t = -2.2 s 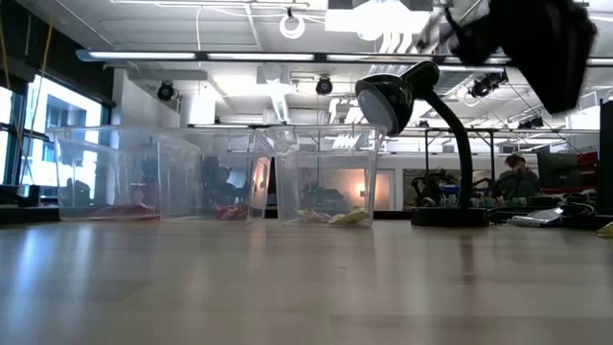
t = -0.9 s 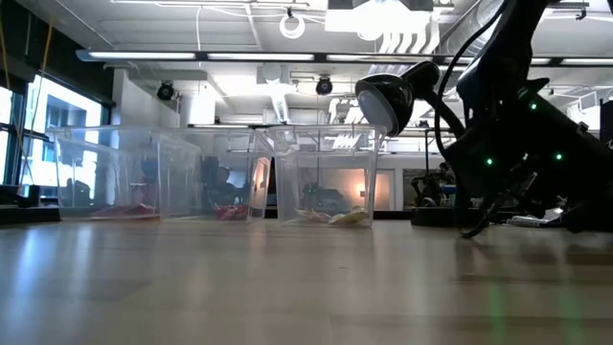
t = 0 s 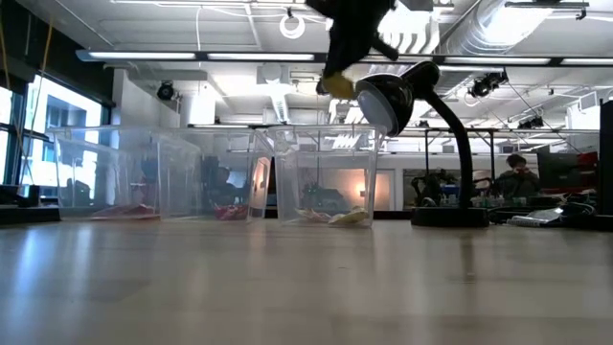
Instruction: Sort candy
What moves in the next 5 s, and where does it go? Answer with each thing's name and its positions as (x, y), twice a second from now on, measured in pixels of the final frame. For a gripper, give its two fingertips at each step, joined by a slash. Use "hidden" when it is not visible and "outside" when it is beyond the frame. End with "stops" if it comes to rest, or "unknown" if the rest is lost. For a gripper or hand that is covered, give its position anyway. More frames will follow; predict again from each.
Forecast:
yellow candy packet: (338, 86) (334, 204) stops
pink candy packet: hidden hidden hidden hidden hidden (583, 215) (473, 130) (310, 21) (205, 34) (177, 93) (186, 172)
robot's right gripper: (326, 77)/(327, 77) (332, 78)/(349, 91) (494, 53)/(503, 65) outside outside outside (494, 127)/(494, 128) (303, 18)/(303, 18) (201, 25)/(201, 25) (171, 80)/(171, 80) (147, 68)/(155, 92)

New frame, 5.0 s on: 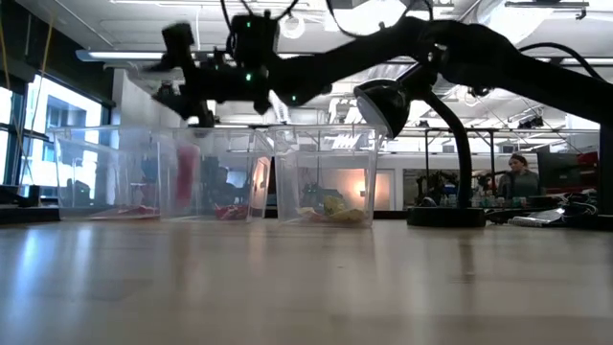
pink candy packet: (186, 172) (208, 204) (216, 217) (216, 217) (216, 217) (216, 216) (215, 216) (215, 216) (218, 152) (182, 122) (142, 186)
robot's left gripper: outside outside outside (246, 90)/(255, 80) (211, 150)/(219, 147) (221, 185)/(220, 183) (208, 217)/(204, 217) (206, 225)/(206, 225) (212, 157)/(212, 157) (171, 108)/(171, 108) (143, 136)/(148, 137)
robot's right gripper: (147, 68)/(155, 92) (184, 64)/(198, 87) (246, 69)/(263, 80) (302, 42)/(317, 50) (312, 69)/(323, 77) (312, 70)/(324, 78) (313, 71)/(325, 79) stops

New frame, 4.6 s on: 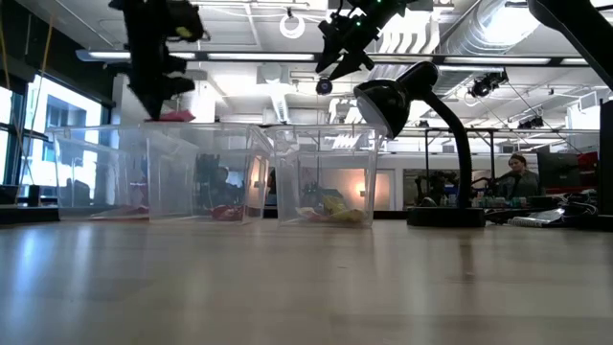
pink candy packet: (172, 118) (134, 203) (129, 214) stops
robot's left gripper: (157, 116)/(157, 116) (144, 132)/(151, 133) (219, 22)/(226, 14) (255, 26)/(258, 15) (257, 15)/(257, 3) (257, 15)/(257, 2) (256, 25)/(256, 13) (255, 30)/(256, 18) (252, 1)/outside outside outside
robot's right gripper: (316, 71)/(328, 79) (317, 73)/(329, 80) (313, 9)/(317, 29) outside/(376, 3) outside outside outside outside outside (549, 124)/(549, 124) (312, 59)/(312, 59)

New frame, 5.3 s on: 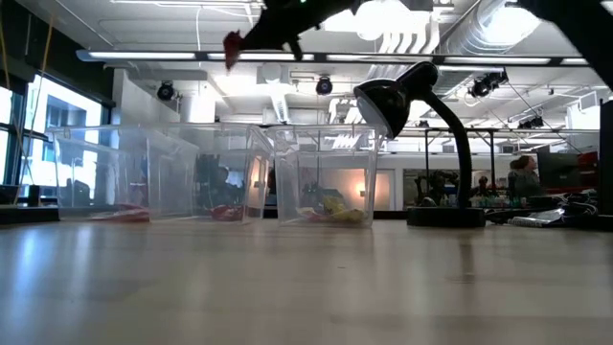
red candy packet: (232, 49) (234, 132) (236, 203) (236, 203) (236, 203) (236, 203) (236, 203) stops
robot's left gripper: outside outside outside (250, 8)/(250, 8) (215, 21)/(215, 21) (206, 47)/(206, 47) (196, 63)/(196, 63) (188, 63)/(188, 63) (187, 87)/(187, 87) stops
robot's right gripper: (243, 46)/(243, 46) (239, 121)/(239, 121) (239, 53)/(246, 63) (306, 9)/(308, 12) (339, 13)/(339, 13) outside outside outside outside (387, 3)/(387, 3) (428, 122)/(428, 122)

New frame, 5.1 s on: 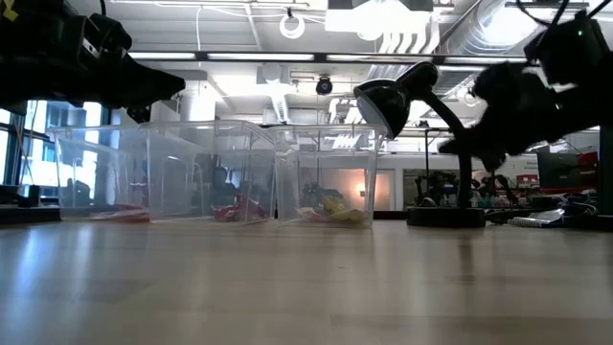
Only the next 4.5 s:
robot's left gripper: (187, 84)/(187, 84) (179, 78)/(179, 78) (154, 30)/(154, 30) (155, 33)/(155, 33) stops
robot's right gripper: (437, 146)/(437, 146) (495, 218)/(495, 218) (476, 81)/(476, 81) stops

